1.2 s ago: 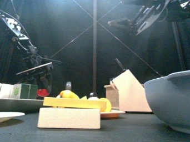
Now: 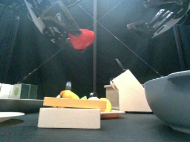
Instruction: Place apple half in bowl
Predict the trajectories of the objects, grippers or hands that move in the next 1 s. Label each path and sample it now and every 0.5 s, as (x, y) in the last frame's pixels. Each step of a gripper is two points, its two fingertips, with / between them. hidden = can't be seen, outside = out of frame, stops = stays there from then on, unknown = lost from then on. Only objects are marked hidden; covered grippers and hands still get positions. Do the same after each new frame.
red apple half: (82, 39) (130, 30) (154, 37)
left gripper: (80, 33)/(83, 50) (132, 21)/(131, 45) (160, 29)/(150, 53)
right gripper: (145, 4)/(127, 27) (148, 9)/(131, 29) (148, 9)/(131, 30)

